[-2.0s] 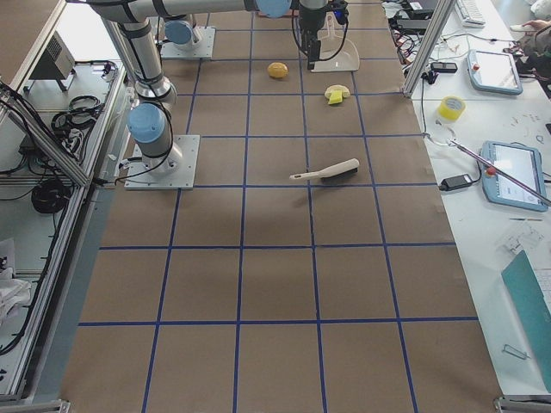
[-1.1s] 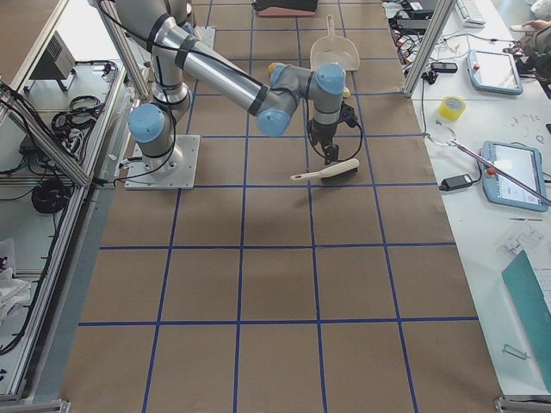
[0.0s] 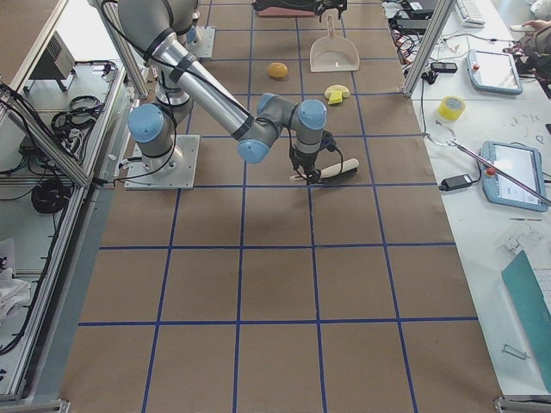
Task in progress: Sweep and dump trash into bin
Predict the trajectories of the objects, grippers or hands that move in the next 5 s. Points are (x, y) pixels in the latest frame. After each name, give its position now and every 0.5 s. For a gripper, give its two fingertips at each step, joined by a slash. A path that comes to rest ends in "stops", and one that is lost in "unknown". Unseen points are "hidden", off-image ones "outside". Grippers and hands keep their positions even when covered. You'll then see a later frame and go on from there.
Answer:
cream hand brush: (331, 172) (327, 167) (328, 149) (331, 129) (333, 112) (335, 104) (335, 102) (334, 98) (333, 93) (333, 86) (334, 76)
yellow sponge piece: (335, 98) (335, 98) (335, 98) (335, 98) (335, 98) (336, 96) (337, 94) (337, 91) (337, 87) (337, 81) (339, 71)
pale curved food scrap: (337, 90) (337, 90) (337, 90) (337, 90) (337, 90) (337, 90) (337, 90) (338, 88) (338, 84) (339, 78) (341, 68)
robot's left gripper: (338, 21)/(320, 23) (336, 28)/(320, 29) (334, 29)/(323, 30) (332, 29)/(326, 30) stops
robot's right gripper: (296, 169)/(309, 184) (301, 176)/(306, 183) (304, 173)/(308, 178) (304, 143)/(306, 148) (303, 109)/(304, 113) (308, 100)/(309, 104) (310, 98)/(310, 102) (309, 97)/(309, 101) (308, 90)/(308, 95) (308, 81)/(308, 85) (310, 70)/(309, 75)

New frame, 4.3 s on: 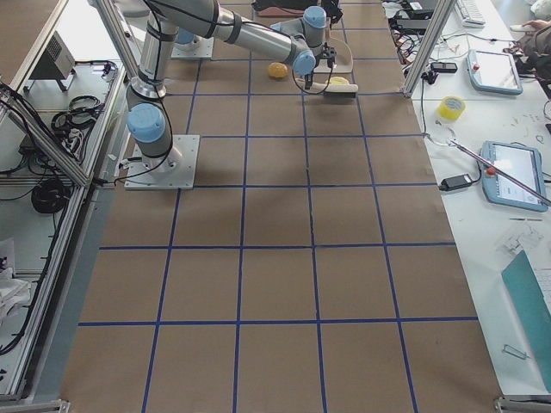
cream hand brush: (332, 89) (335, 79) (330, 70) (324, 62) (319, 57) (306, 60) (287, 67) (281, 68) (277, 69) (275, 67) (277, 59)
beige dustpan: (328, 53) (328, 53) (328, 53) (328, 53) (328, 52) (322, 48) (311, 41) (300, 44) (289, 48) (281, 51) (281, 51)
yellow sponge piece: (337, 84) (339, 73) hidden hidden hidden hidden (313, 45) (304, 48) (293, 52) (286, 54) (285, 50)
pale curved food scrap: (338, 82) (341, 70) (340, 65) (339, 60) (339, 57) (334, 53) (324, 47) (313, 50) (302, 54) (294, 56) (293, 53)
orange bread roll: (277, 71) (277, 71) (277, 71) (277, 71) (277, 71) (277, 71) (277, 71) hidden hidden hidden (273, 54)
robot's left gripper: (329, 31)/(323, 31) (329, 30)/(323, 30) (329, 30)/(323, 30) (329, 30)/(323, 30) (329, 29)/(323, 29) (329, 25)/(322, 25) (316, 18)/(310, 19) (294, 23)/(288, 23) (286, 27)/(280, 28) stops
robot's right gripper: (307, 84)/(307, 89) (311, 73)/(311, 78) (305, 64)/(304, 69) (300, 55)/(299, 59) (295, 49)/(294, 53) (288, 48)/(287, 52) (264, 56)/(263, 59) (246, 58)/(245, 61) (246, 63)/(245, 67) (253, 60)/(252, 64) (256, 51)/(255, 55)

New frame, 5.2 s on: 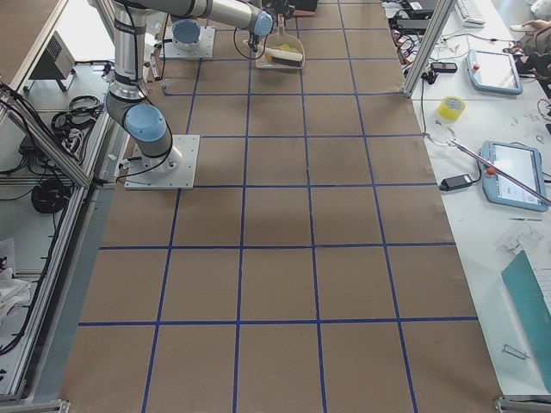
cream hand brush: (278, 56) (279, 53) (291, 60) (311, 74) (329, 89) (334, 119) (339, 149) (338, 163) (335, 165) stops
robot's left gripper: (284, 27)/(278, 27) (285, 27)/(279, 27) (289, 25)/(283, 25) (300, 6)/(294, 7) outside outside outside outside outside outside outside
robot's right gripper: (256, 48)/(255, 52) (256, 43)/(255, 47) (260, 44)/(259, 48) (279, 54)/(278, 57) (301, 83)/(300, 87) (317, 133)/(318, 138) (315, 155)/(315, 160) (308, 159)/(308, 165) (306, 160)/(306, 166) stops

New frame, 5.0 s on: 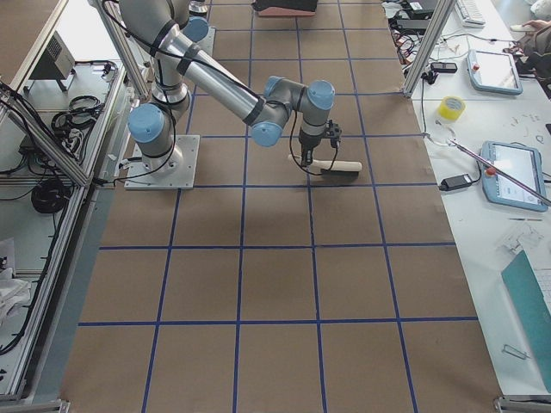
beige dustpan: hidden hidden hidden (338, 8) (336, 24) (333, 39) (330, 49) (327, 51) stops
robot's left gripper: outside outside outside outside (337, 6)/(331, 8) (332, 29)/(326, 30) (328, 33)/(322, 32) (328, 29)/(322, 29) (328, 29)/(322, 29) (332, 26)/(318, 26) (333, 10)/(318, 14)
robot's right gripper: (303, 161)/(303, 166) (303, 160)/(303, 167) (303, 158)/(303, 169) (309, 154)/(310, 168) (316, 129)/(317, 147) (312, 99)/(310, 116) (305, 79)/(303, 95) (302, 67)/(299, 85) (302, 65)/(299, 83) (305, 59)/(303, 77) (302, 55)/(301, 71)

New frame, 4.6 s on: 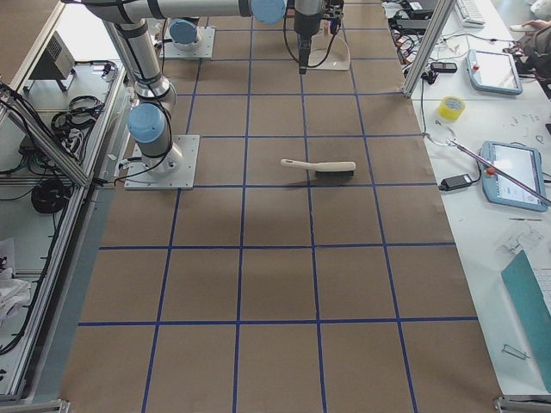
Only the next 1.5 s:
robot's left gripper: (333, 23)/(319, 23) (331, 5)/(317, 11) outside outside
robot's right gripper: (305, 57)/(303, 74) (301, 55)/(299, 71) (299, 52)/(299, 68) (301, 43)/(302, 59)

